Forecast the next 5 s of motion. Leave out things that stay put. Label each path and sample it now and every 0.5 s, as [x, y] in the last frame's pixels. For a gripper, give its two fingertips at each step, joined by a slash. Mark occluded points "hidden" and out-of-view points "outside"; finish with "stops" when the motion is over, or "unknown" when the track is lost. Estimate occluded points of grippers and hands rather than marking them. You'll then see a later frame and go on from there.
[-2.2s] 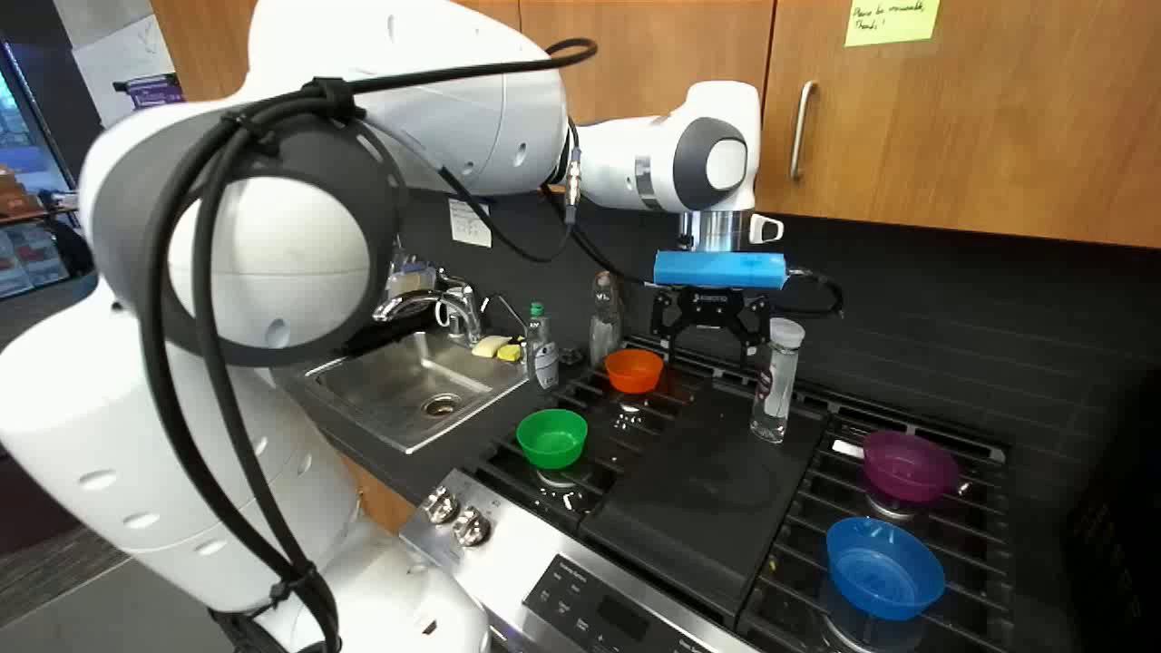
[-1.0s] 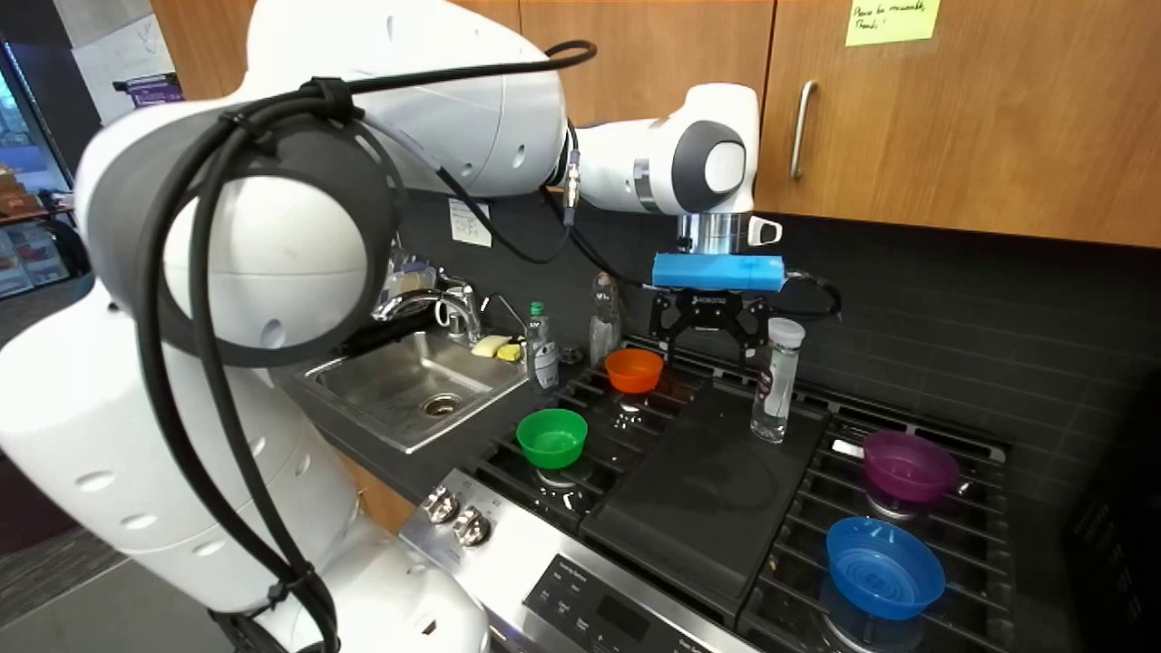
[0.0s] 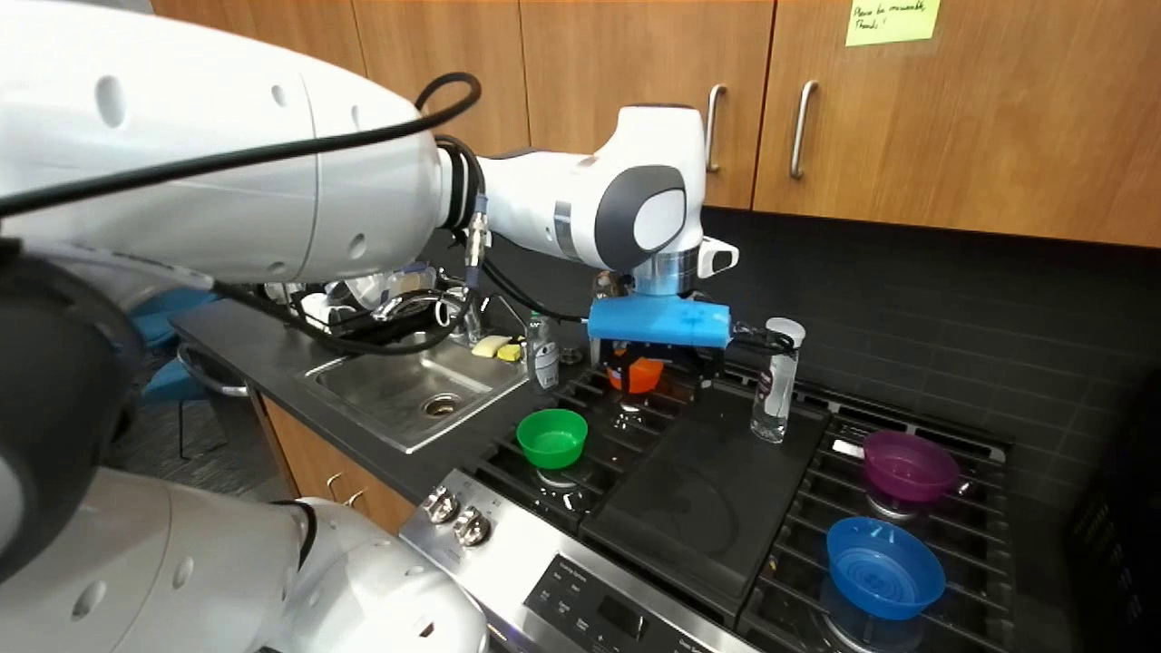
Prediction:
gripper: [694, 402]/[628, 395] [711, 364]/[645, 359] [731, 313]/[665, 310] [724, 257]/[657, 251] [728, 267]/[661, 260] [757, 246]/[687, 237] [808, 185]/[732, 170] [833, 151]/[757, 139] stops

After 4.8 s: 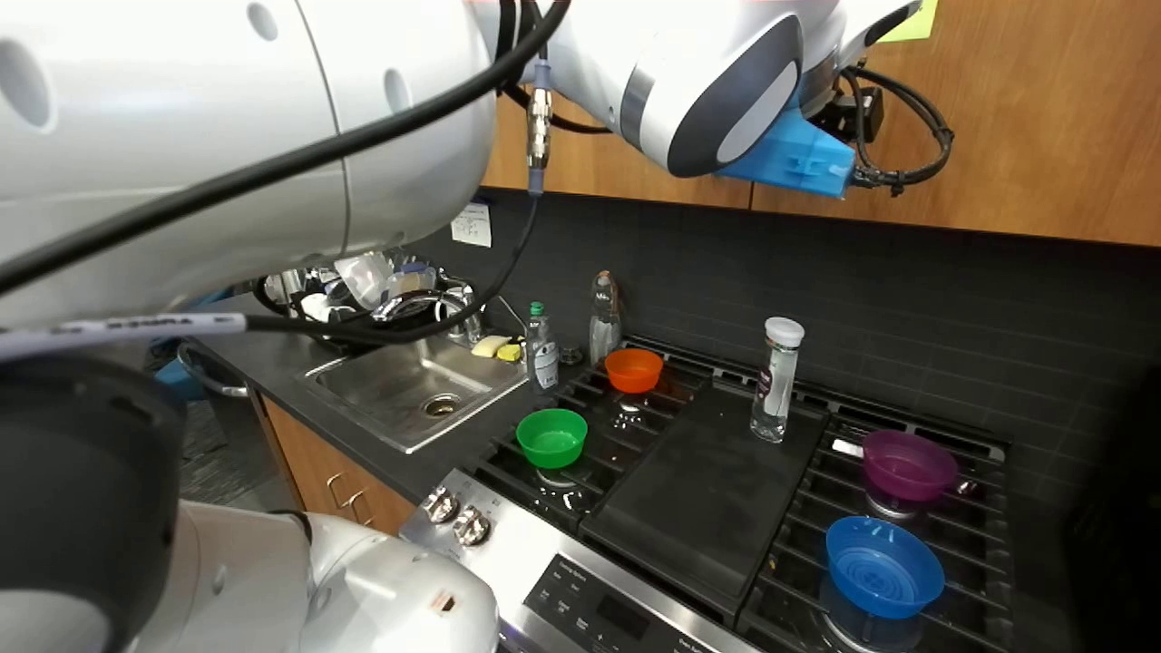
gripper: [840, 145]/[763, 135] [824, 145]/[767, 137] [803, 146]/[791, 144] [802, 145]/[791, 144] [804, 146]/[792, 145] [803, 148]/[791, 146] [803, 150]/[791, 148] [806, 153]/[793, 151] [811, 158]/[798, 155] [817, 161]/[804, 158] [829, 165]/[814, 162]

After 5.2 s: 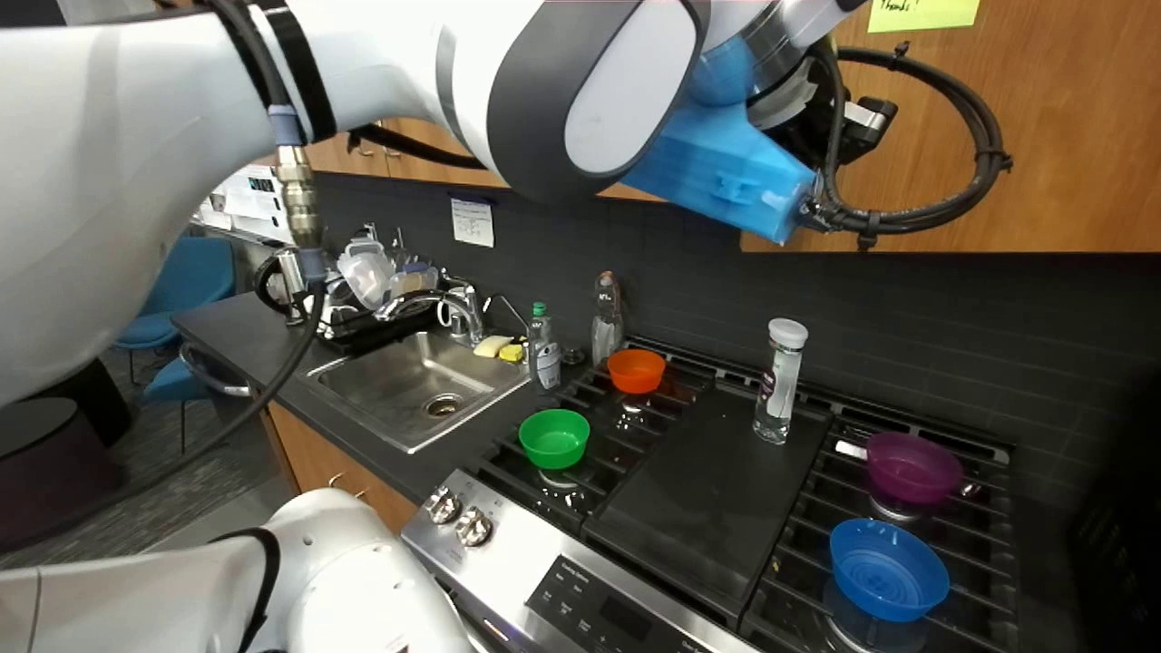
wooden cabinet door with yellow note: [960, 125] [963, 127] [969, 131] [975, 135] [976, 135] [972, 132] [969, 131] [972, 133] [975, 135] [981, 137] [984, 138]
gripper: [835, 168]/[820, 164] [857, 173]/[841, 169] [880, 178]/[862, 174] [924, 184]/[904, 179] [924, 184]/[905, 179] [898, 179]/[879, 175] [886, 177]/[868, 173] [904, 180]/[885, 176] [911, 180]/[892, 176] [929, 183]/[908, 178] [919, 204]/[836, 179]

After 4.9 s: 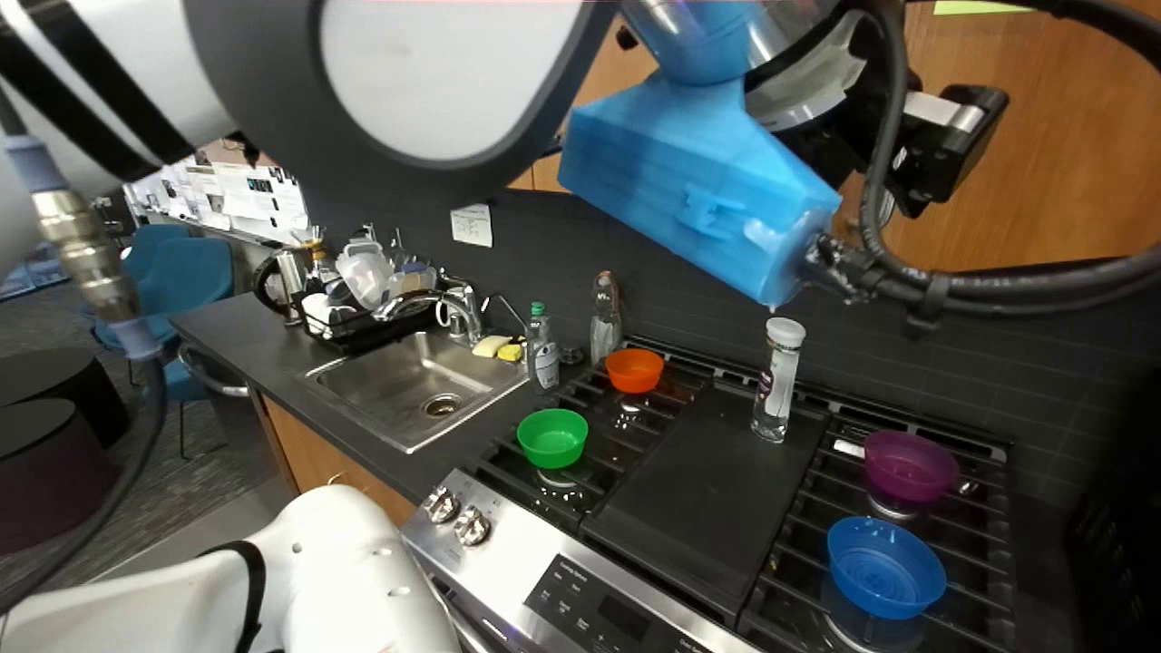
wooden cabinet door with yellow note: [987, 140] [971, 132] [965, 129] stops
gripper: [919, 203]/[847, 181] [922, 197]/[789, 159] [808, 154]/[699, 139] [740, 121]/[645, 123] [713, 80]/[625, 95] [739, 89]/[653, 117] [738, 93]/[657, 132] [722, 104]/[646, 145] [673, 107]/[609, 153] [685, 98]/[629, 148] [755, 79]/[692, 127]

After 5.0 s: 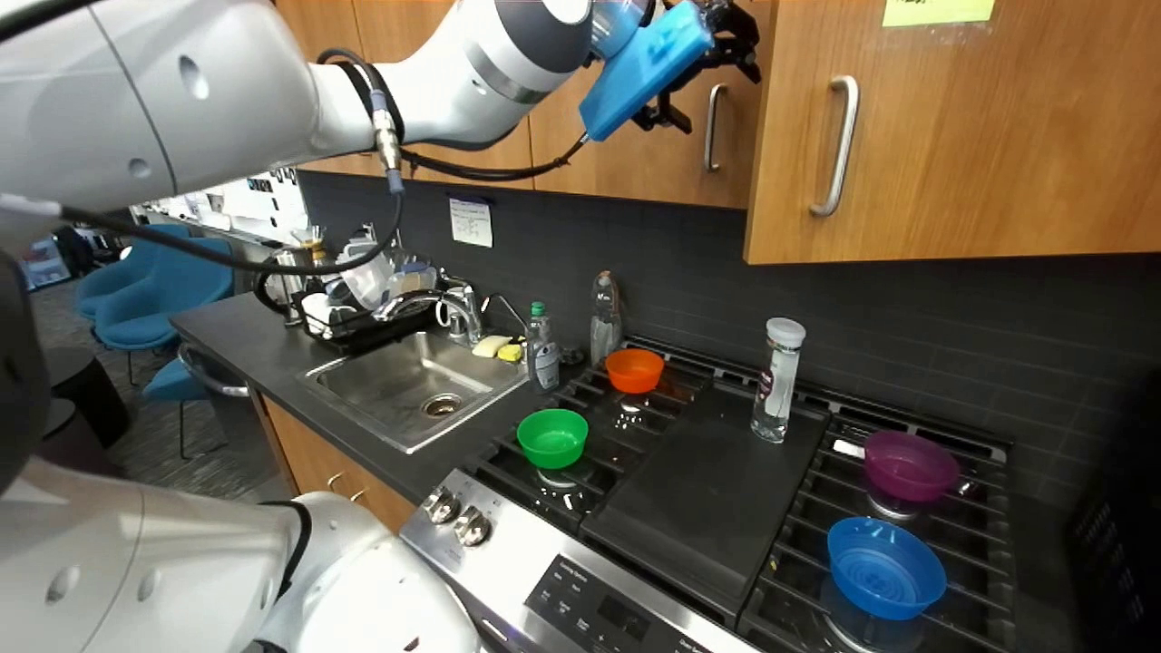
wooden cabinet door with yellow note: [961, 127] [970, 132] [990, 138] [1010, 144] [1038, 159] [1073, 183] [1118, 307] hidden hidden hidden hidden
gripper: [755, 79]/[692, 127] [800, 61]/[730, 107] [857, 58]/[775, 102] [915, 65]/[819, 106] [962, 73]/[855, 111] [1015, 81]/[894, 114] [1092, 85]/[955, 110] outside/[1031, 94] outside/[1071, 108] outside/[1094, 165] outside/[1137, 216]

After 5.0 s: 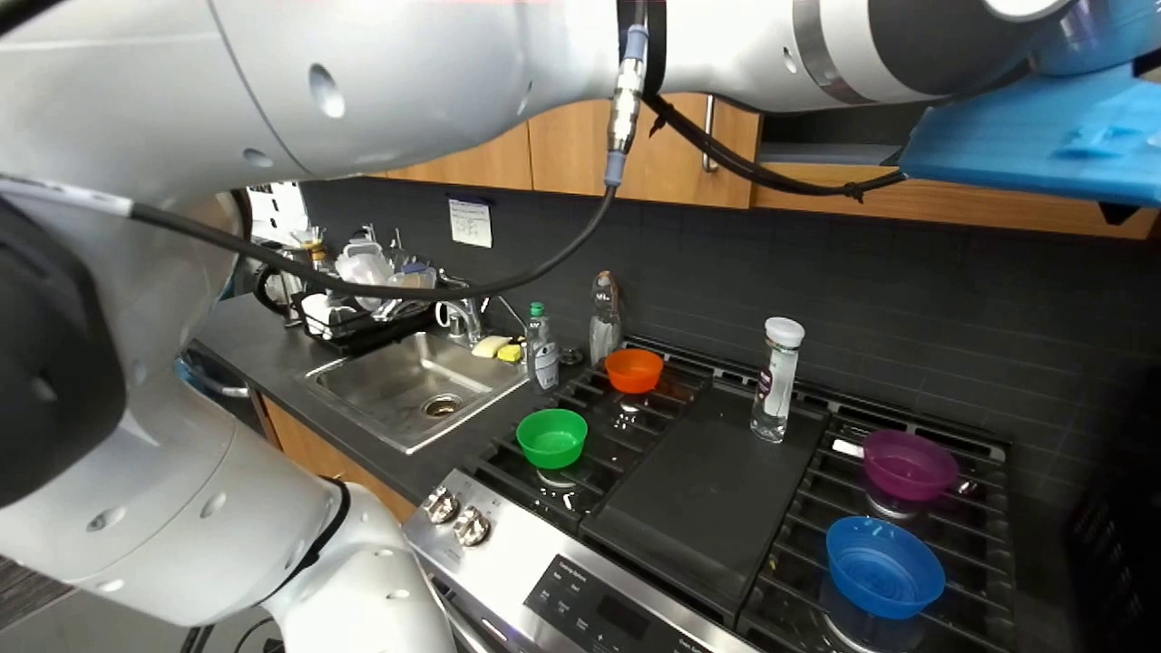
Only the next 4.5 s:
gripper: outside/[1137, 216] outside/[1135, 225] outside/[1047, 212] [943, 208]/[845, 199] [800, 214]/[724, 195] [774, 215]/[703, 193] [767, 203]/[695, 183] [744, 177]/[675, 157] [714, 157]/[646, 142] [708, 137]/[641, 127]

